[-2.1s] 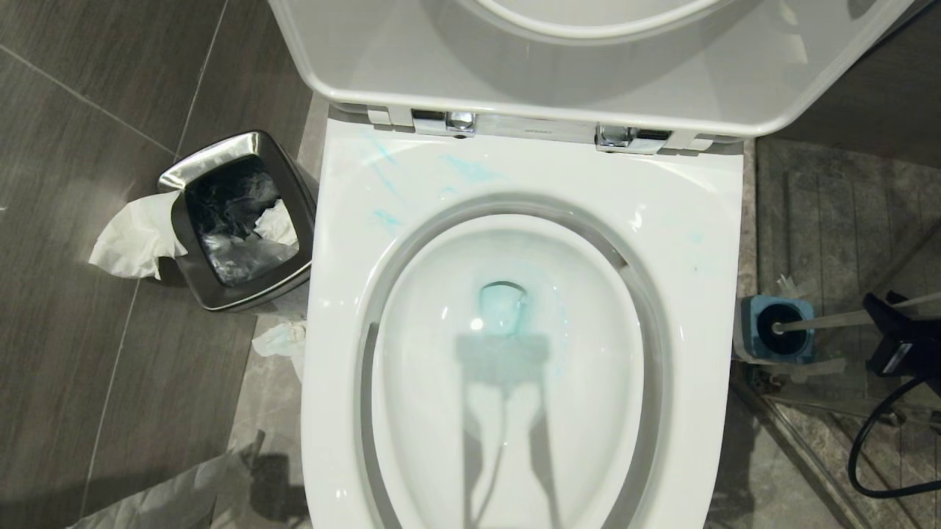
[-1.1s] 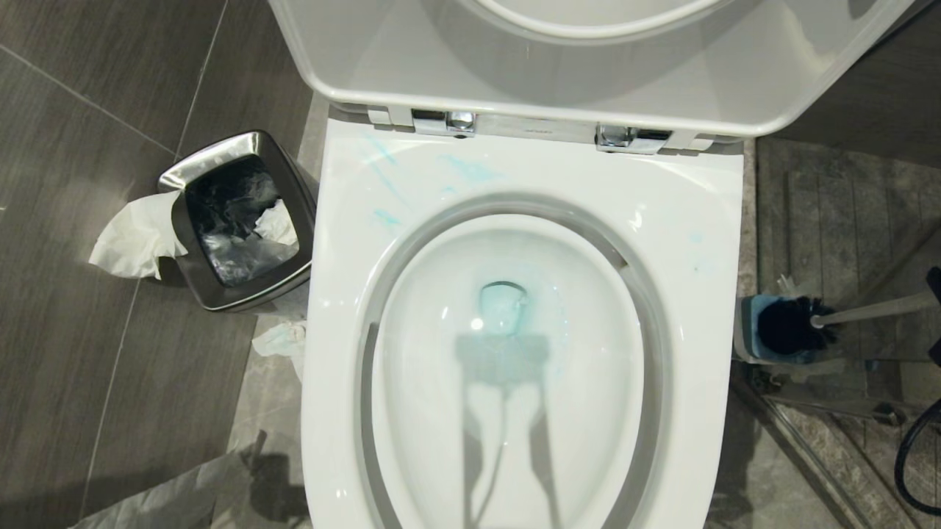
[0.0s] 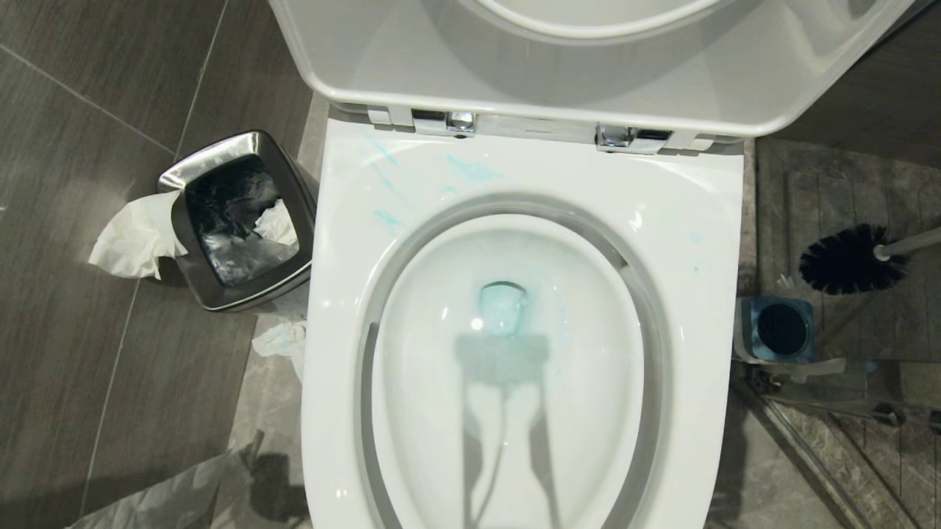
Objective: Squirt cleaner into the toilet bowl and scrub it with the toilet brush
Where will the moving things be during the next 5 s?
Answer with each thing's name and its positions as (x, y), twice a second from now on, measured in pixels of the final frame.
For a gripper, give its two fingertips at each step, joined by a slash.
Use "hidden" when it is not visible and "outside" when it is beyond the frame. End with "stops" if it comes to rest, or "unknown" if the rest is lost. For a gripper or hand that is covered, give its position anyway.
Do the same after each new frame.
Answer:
toilet brush with dark bristles and white handle: (906, 247) (914, 251) (920, 243) (927, 235) (929, 241) (929, 252) (929, 282) (929, 306) (923, 306) (923, 321) (910, 312)

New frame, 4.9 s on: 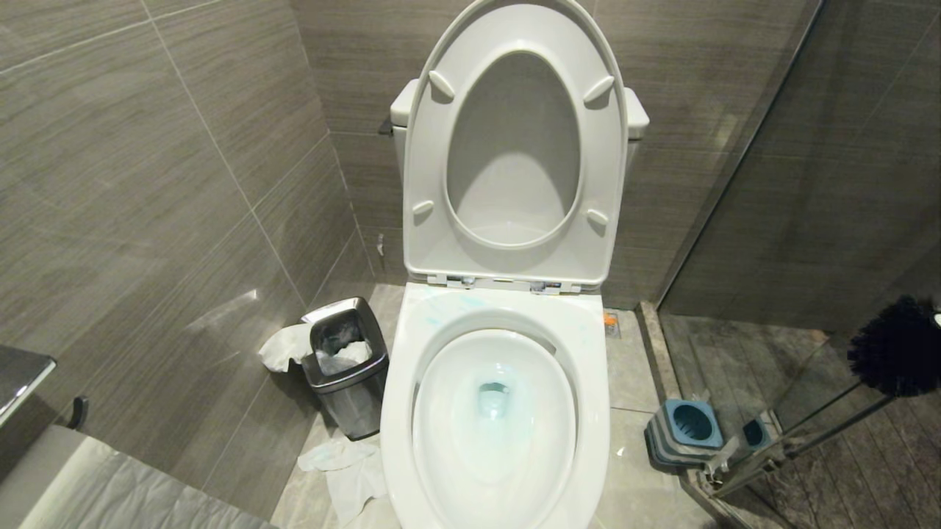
toilet brush with dark bristles and white handle: (923, 326) (827, 221) (678, 211) (584, 239) (529, 287) (496, 325) (487, 336) (488, 339) (492, 344) (496, 349) (497, 325)
right gripper: outside (863, 90)/(900, 93) (716, 41)/(751, 52) (606, 87)/(638, 98) (528, 198)/(556, 203) (482, 271)/(507, 273) (469, 286)/(495, 286) (469, 287)/(496, 287) (474, 291)/(501, 291) (480, 295)/(506, 295) (483, 262)/(514, 262)

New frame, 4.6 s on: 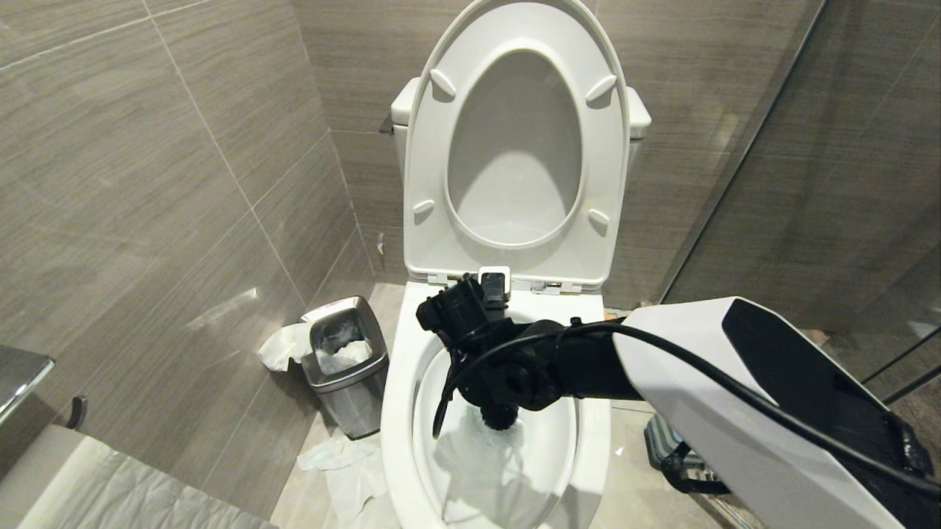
toilet brush with dark bristles and white handle: (497, 350) (497, 319) (497, 288) (497, 308) (497, 328) (498, 344) (521, 295) (511, 287) (496, 285) (454, 316) (483, 336)
right gripper: (481, 295)/(507, 295) (484, 253)/(515, 253) (487, 212)/(523, 212) (483, 239)/(517, 238) (480, 266)/(510, 265) (478, 287)/(506, 286) (505, 224)/(537, 226) (496, 223)/(527, 224) (481, 231)/(510, 231) (432, 266)/(462, 264) (463, 281)/(494, 278)

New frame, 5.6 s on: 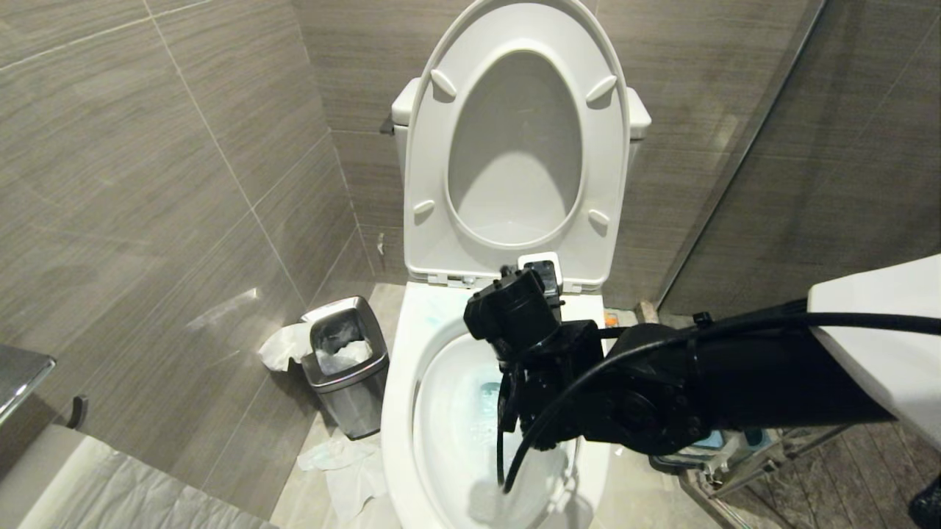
toilet brush with dark bristles and white handle: (540, 357) (507, 323) (456, 310) (462, 375) (521, 394) (552, 361) (530, 355) (492, 367) (454, 379) (504, 404) (551, 367)
right gripper: (523, 292)/(556, 289) (492, 265)/(523, 263) (438, 260)/(469, 257) (444, 322)/(478, 319) (505, 334)/(542, 332) (541, 299)/(575, 299) (518, 296)/(550, 295) (473, 312)/(507, 309) (429, 328)/(463, 324) (487, 350)/(522, 347) (540, 307)/(574, 305)

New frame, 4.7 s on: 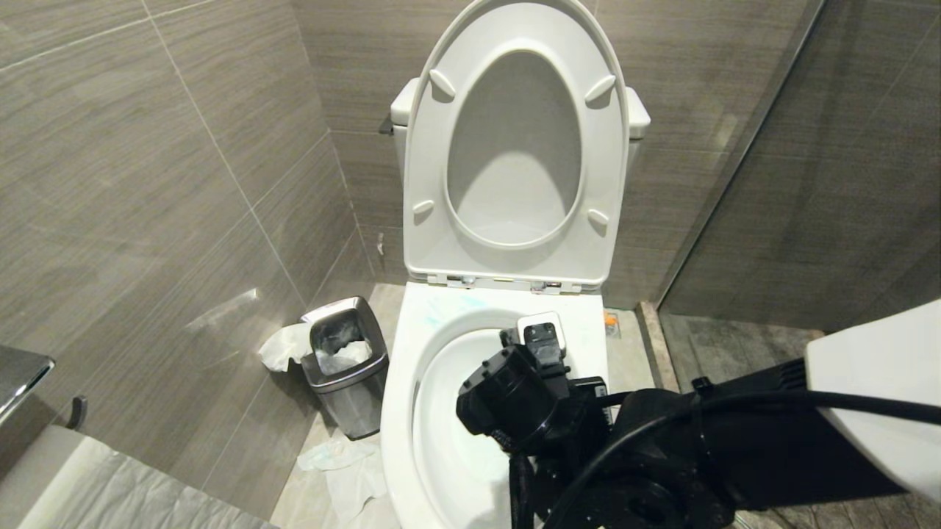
toilet brush with dark bristles and white handle: (535, 410) (559, 345) (534, 344) (506, 347) (483, 345) (493, 308) (481, 326) (471, 345) (482, 318) (500, 274) (519, 229)
right gripper: (523, 354)/(559, 351) (548, 284)/(582, 282) (521, 287)/(552, 286) (490, 295)/(518, 295) (465, 296)/(490, 296) (478, 246)/(507, 246) (460, 273)/(489, 272) (445, 298)/(473, 297) (460, 243)/(490, 244) (486, 156)/(519, 160) (512, 69)/(548, 76)

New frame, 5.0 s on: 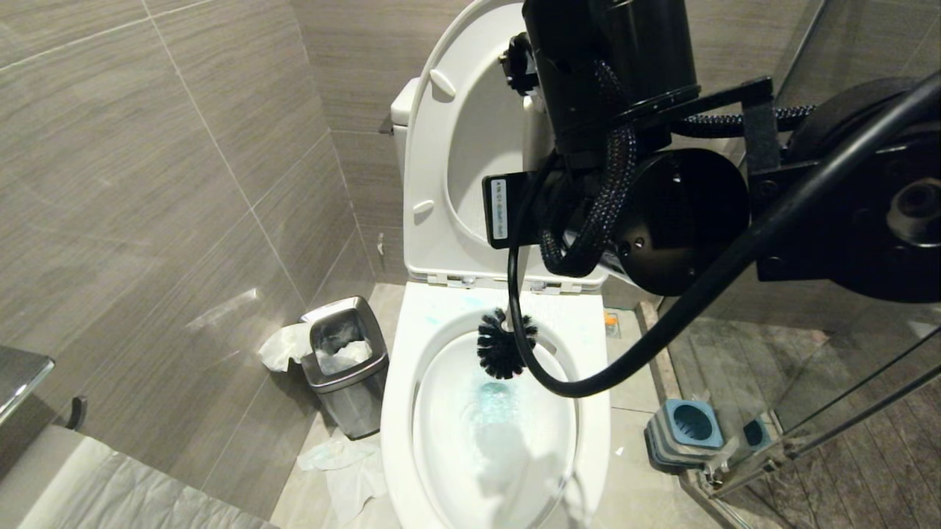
toilet brush with dark bristles and white handle: (519, 229) (523, 233) (526, 241) (526, 245) (554, 240) (624, 248) (682, 268) (728, 290) (766, 312) (751, 338) (756, 367)
right gripper: (512, 69)/(548, 76) (515, 72)/(552, 79) (517, 81)/(554, 88) (518, 86)/(554, 93) (551, 83)/(586, 92) (643, 90)/(676, 102) (715, 129)/(746, 142) (769, 180)/(798, 193) (814, 229)/(840, 241) (787, 268)/(811, 280) (784, 298)/(807, 310)

